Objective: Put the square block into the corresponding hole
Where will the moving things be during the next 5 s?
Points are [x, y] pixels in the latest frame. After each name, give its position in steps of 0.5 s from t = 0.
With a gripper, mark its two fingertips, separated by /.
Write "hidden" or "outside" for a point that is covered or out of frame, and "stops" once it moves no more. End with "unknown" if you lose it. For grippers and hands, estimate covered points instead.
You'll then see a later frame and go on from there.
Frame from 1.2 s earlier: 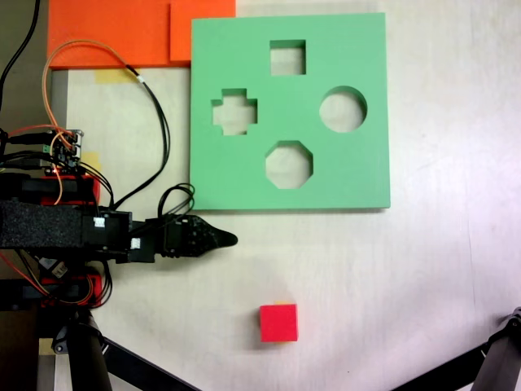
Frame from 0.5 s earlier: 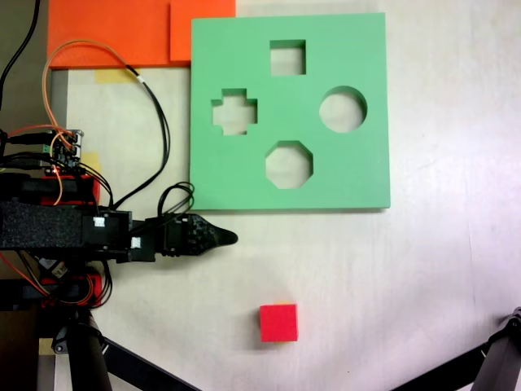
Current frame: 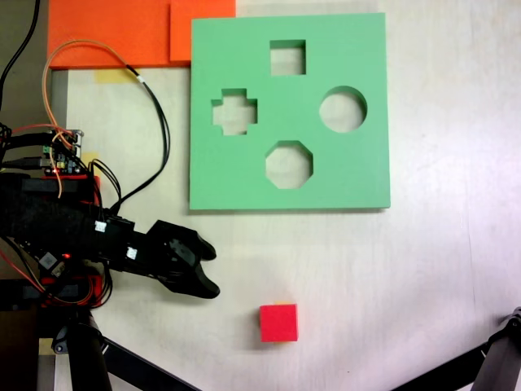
red square block: [278, 323] [278, 323] [278, 323] [278, 323] hidden hidden [260, 303] [265, 225] [270, 147] [275, 68] [285, 53]
black robot gripper: [214, 255]/[217, 293] [212, 257]/[214, 312] [252, 279]/[250, 351] [281, 297]/[282, 371] [282, 302]/[279, 347] [279, 298]/[276, 332] [263, 288]/[260, 323] [267, 209]/[265, 243] [272, 130]/[269, 162] [276, 51]/[274, 81] [283, 35]/[281, 66]

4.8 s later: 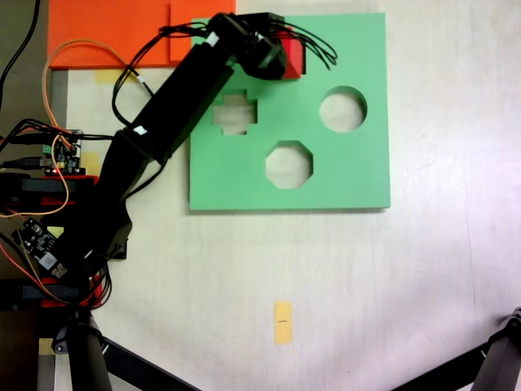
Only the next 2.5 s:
black robot gripper: [282, 35]/[280, 66] [284, 36]/[282, 66] [284, 36]/[275, 109] [276, 127]/[274, 175] [267, 218]/[273, 241] [262, 272]/[273, 280]

